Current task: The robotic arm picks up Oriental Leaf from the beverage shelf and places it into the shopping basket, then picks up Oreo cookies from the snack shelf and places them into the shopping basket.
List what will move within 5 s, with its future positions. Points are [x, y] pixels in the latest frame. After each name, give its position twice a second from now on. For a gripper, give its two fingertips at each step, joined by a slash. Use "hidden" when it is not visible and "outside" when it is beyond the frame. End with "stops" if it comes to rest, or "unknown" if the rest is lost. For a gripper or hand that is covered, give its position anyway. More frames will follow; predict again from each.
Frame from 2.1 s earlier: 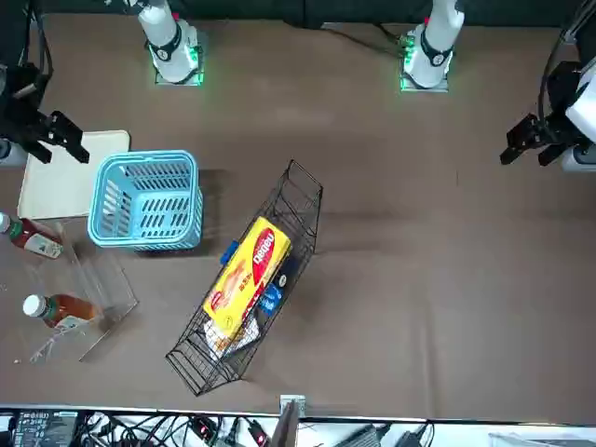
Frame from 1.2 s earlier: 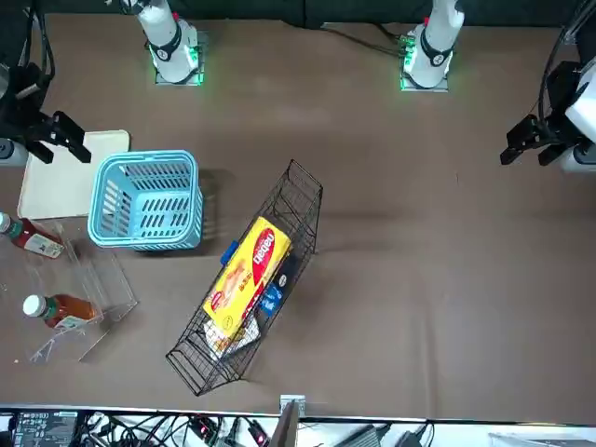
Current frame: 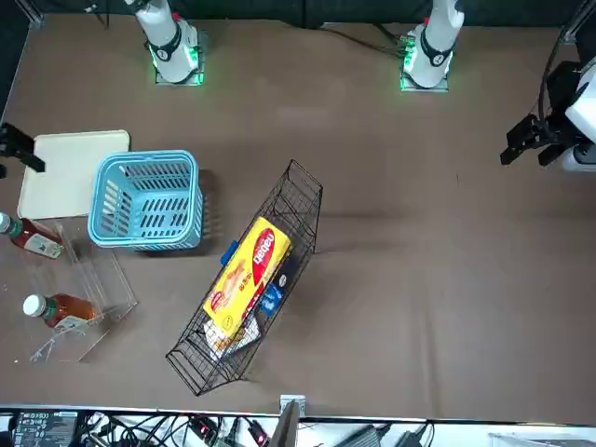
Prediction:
left gripper: [42, 169]/[3, 175] [3, 179]/[0, 190] outside outside outside [15, 222]/[0, 235] [25, 222]/[0, 238] stops

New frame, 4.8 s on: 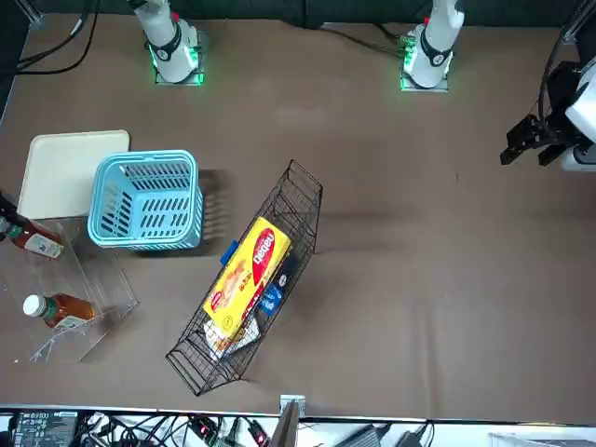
tea bottle with white cap: [33, 237] [33, 237] [22, 235] [19, 222] [19, 203] [48, 187] [75, 188] [98, 192] [122, 197] [134, 200] [143, 203]
left gripper: [21, 224]/[4, 236] [21, 224]/[4, 236] [7, 219]/[1, 231] [2, 203]/[0, 215] [2, 182]/[0, 193] [35, 171]/[16, 181] [65, 174]/[44, 183] [91, 180]/[72, 187] [118, 185]/[100, 190] [130, 190]/[113, 194] [138, 194]/[122, 199]

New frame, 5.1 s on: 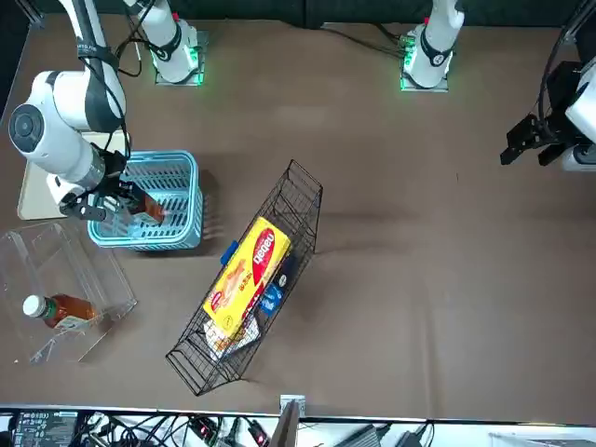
left gripper: [140, 195]/[124, 199] [130, 190]/[106, 192] [126, 180]/[93, 183] [145, 178]/[110, 184] [166, 181]/[133, 194] [188, 192]/[158, 214] [204, 203]/[176, 228] [209, 207]/[183, 235] [217, 202]/[195, 235] [223, 201]/[204, 236] [228, 212]/[207, 244]

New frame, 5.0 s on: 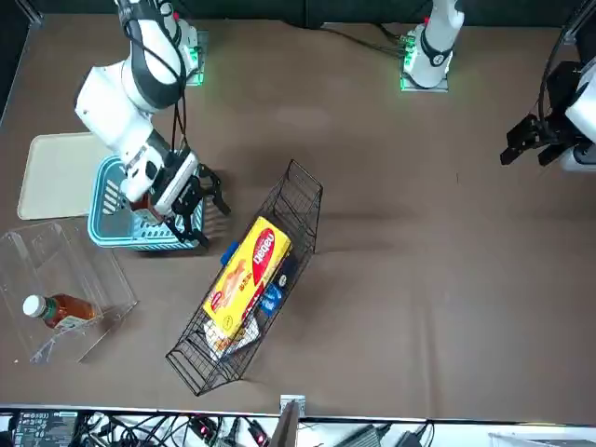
left gripper: [228, 212]/[207, 244] [233, 223]/[213, 256] [235, 229]/[215, 263] [238, 239]/[218, 272] [240, 243]/[221, 274] [242, 244]/[223, 274] [241, 244]/[224, 272] [239, 246]/[224, 270] [238, 246]/[224, 268] [238, 245]/[223, 268] [235, 239]/[219, 264]

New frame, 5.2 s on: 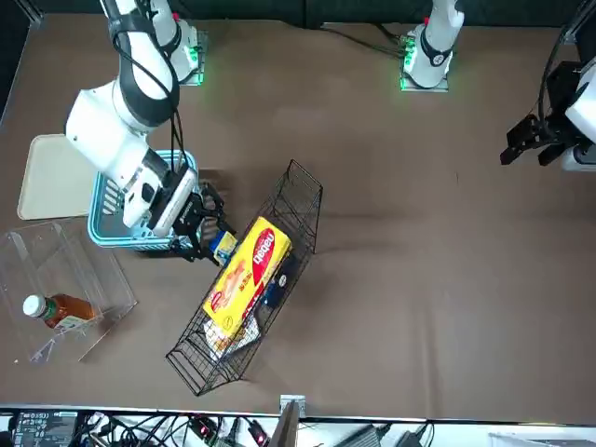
blue Oreo cookie box: [240, 264] [213, 232] [186, 201] [159, 170] [135, 161] [135, 159] [145, 169] [155, 185] [165, 201] [168, 207] [169, 209]
left gripper: [233, 234]/[217, 261] [205, 201]/[187, 227] [176, 169]/[157, 194] [148, 137]/[128, 160] [133, 134]/[109, 154] [132, 133]/[108, 149] [143, 149]/[120, 159] [155, 175]/[131, 177] [165, 194]/[143, 196] [170, 198]/[148, 200] [171, 197]/[145, 201]

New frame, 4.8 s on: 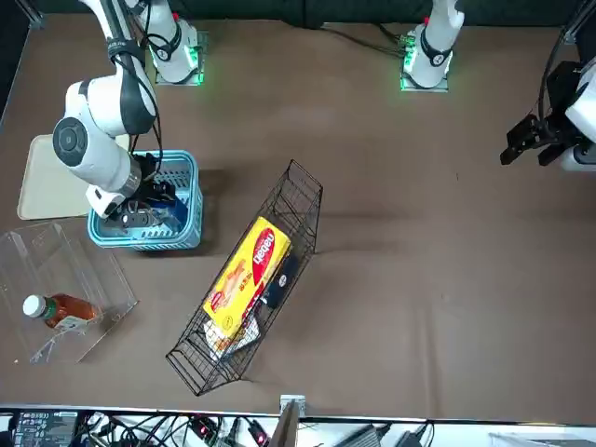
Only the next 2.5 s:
left gripper: [172, 198]/[149, 201] [170, 197]/[142, 200] [143, 169]/[108, 170] [113, 143]/[75, 142] [84, 138]/[47, 134] [83, 140]/[46, 135]

